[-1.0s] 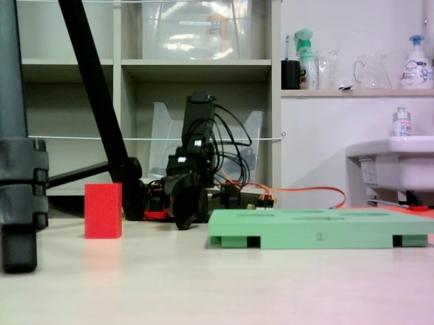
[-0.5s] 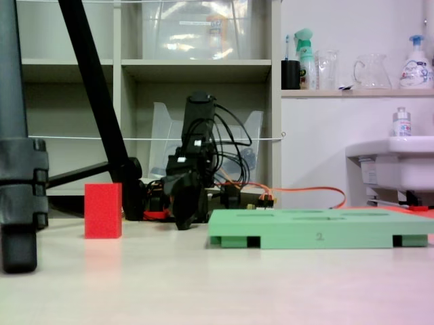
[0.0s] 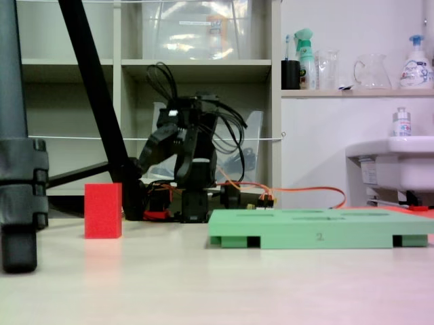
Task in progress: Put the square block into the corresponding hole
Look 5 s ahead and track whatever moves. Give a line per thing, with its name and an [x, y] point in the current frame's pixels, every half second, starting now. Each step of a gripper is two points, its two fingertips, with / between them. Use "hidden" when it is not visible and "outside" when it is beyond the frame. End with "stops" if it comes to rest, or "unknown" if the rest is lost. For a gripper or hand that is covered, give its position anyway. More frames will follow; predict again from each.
red square block: [103, 211] [103, 211] [104, 210] [105, 209] [111, 203] [140, 176] [228, 161] [252, 174] [257, 193] [257, 210] [257, 210]
gripper: [145, 175]/[172, 179] [99, 135]/[140, 142] [79, 184]/[125, 186] [72, 202]/[119, 205] [90, 210]/[120, 211] [114, 180]/[140, 181] [226, 152]/[251, 151] [231, 169]/[257, 167] [242, 188]/[268, 185] [237, 201]/[272, 198] [187, 69]/[219, 85]

